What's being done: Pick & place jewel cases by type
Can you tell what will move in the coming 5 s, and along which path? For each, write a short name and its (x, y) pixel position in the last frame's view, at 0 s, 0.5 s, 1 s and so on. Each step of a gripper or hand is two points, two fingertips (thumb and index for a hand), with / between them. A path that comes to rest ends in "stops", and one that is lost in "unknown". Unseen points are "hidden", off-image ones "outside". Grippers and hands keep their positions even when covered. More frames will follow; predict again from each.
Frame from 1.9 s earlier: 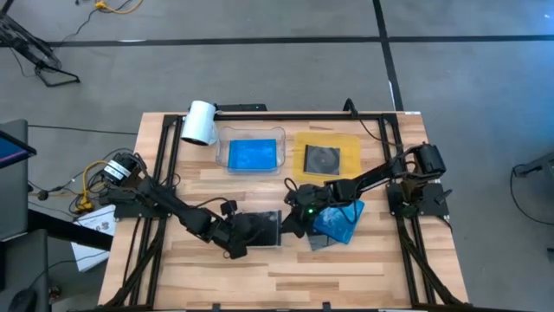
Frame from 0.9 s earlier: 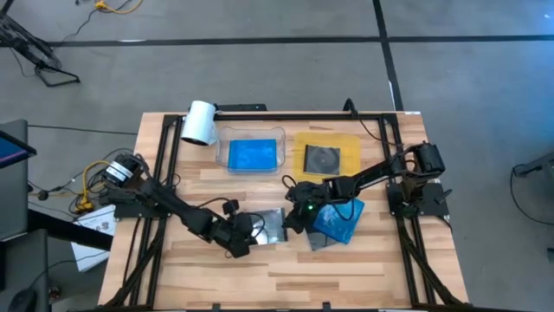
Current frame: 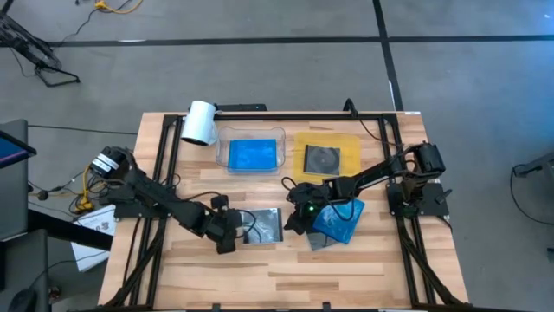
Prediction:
robot's left gripper: (237, 223)/(237, 226) (241, 228)/(241, 232) (243, 228)/(244, 232) (245, 227)/(245, 231) stops
robot's right gripper: (284, 228)/(287, 222) (286, 231)/(290, 226) (280, 233)/(285, 229) (290, 223)/(296, 219) (286, 220)/(292, 216) (285, 221)/(290, 217) (281, 227)/(288, 222) (277, 229)/(284, 223) (278, 230)/(284, 224) (277, 235)/(281, 228) (270, 230)/(273, 222)

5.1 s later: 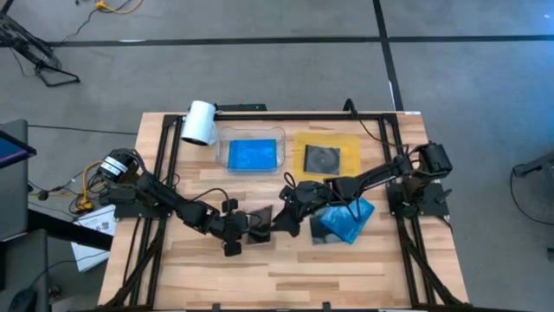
black CD jewel case: (259, 225) (263, 216) (265, 214) (264, 228) (263, 232) (260, 229) stops
robot's right gripper: (269, 227)/(272, 220) (269, 215)/(273, 209) (270, 217)/(275, 211) (269, 235)/(270, 229) (267, 231)/(269, 225) (265, 227)/(267, 220) stops

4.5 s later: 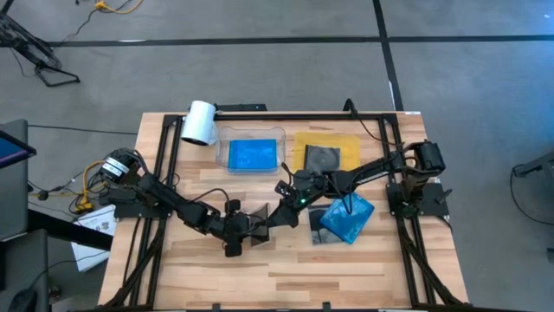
black CD jewel case: (259, 225) (259, 225) (260, 225) (260, 225) (260, 225) (262, 219) (265, 213) (272, 228) (292, 255) stops
robot's right gripper: (268, 224)/(270, 218) (268, 225)/(269, 219) (269, 227)/(270, 222) (270, 228)/(270, 220) (273, 230)/(270, 218) (274, 218)/(273, 205) (273, 223)/(273, 210) (286, 234)/(285, 223) (283, 237)/(282, 227) (296, 252)/(295, 242) (311, 262)/(311, 252)

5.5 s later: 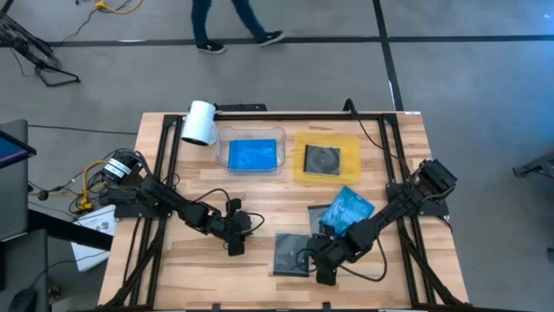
black CD jewel case: (292, 255) (291, 254) (280, 247) (274, 243) (274, 243) (275, 242) (275, 243) (273, 245) (274, 238) stops
robot's left gripper: (252, 223)/(253, 232) (254, 229)/(255, 238) (256, 246)/(254, 255) (257, 244)/(255, 253) (254, 243)/(252, 252) (254, 241)/(252, 250) (256, 242)/(255, 251) (254, 241)/(253, 250) (252, 236)/(252, 245) (258, 237)/(258, 246) (256, 238)/(256, 247)
robot's right gripper: (312, 263)/(313, 254) (312, 264)/(312, 256) (298, 252)/(298, 244) (291, 241)/(293, 234) (292, 244)/(295, 239) (289, 245)/(293, 241) (287, 240)/(295, 236) (280, 242)/(287, 237) (284, 237)/(292, 231) stops

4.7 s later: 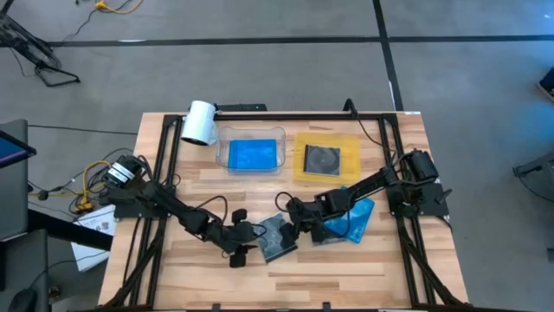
black CD jewel case: (274, 237) (273, 237) (272, 237) (272, 236) (272, 236) (272, 235) (271, 228) (270, 226) stops
robot's left gripper: (259, 238)/(258, 247) (256, 237)/(256, 246) (257, 235)/(258, 244) (261, 251)/(261, 261) (268, 269)/(266, 278) (264, 262)/(262, 271) (257, 248)/(256, 257) (254, 241)/(255, 251) (251, 237)/(253, 246) (251, 233)/(253, 242) (252, 231)/(254, 239)
robot's right gripper: (286, 238)/(293, 233) (287, 238)/(295, 232) (284, 241)/(292, 235) (283, 240)/(290, 234) (283, 240)/(290, 233) (283, 240)/(290, 233) (281, 240)/(288, 233) (282, 233)/(289, 225) (281, 224)/(287, 216) (282, 224)/(288, 217) (282, 229)/(288, 222)

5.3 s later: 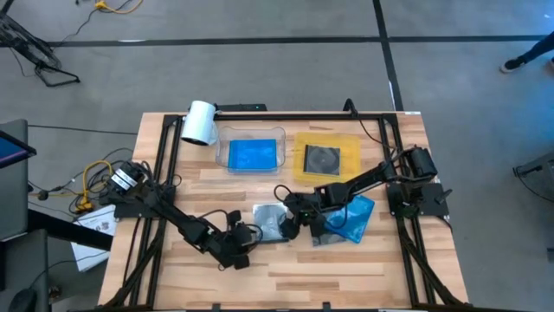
passerby's hand: outside outside outside outside outside (523, 20)/(526, 23) (499, 15)/(503, 19) (459, 12)/(462, 16) (412, 15)/(415, 18) (371, 18)/(374, 22) (313, 11)/(316, 14)
robot's left gripper: (253, 234)/(255, 242) (253, 238)/(255, 246) (250, 240)/(252, 248) (251, 237)/(252, 246) (243, 228)/(244, 237) (248, 227)/(247, 236) (249, 226)/(248, 234) (250, 226)/(250, 234) (254, 224)/(254, 233) stops
robot's right gripper: (282, 232)/(288, 225) (281, 232)/(287, 225) (277, 235)/(283, 229) (282, 233)/(288, 226) (280, 235)/(286, 229) (289, 243)/(294, 234) (291, 238)/(295, 227) (287, 237)/(290, 226) stops

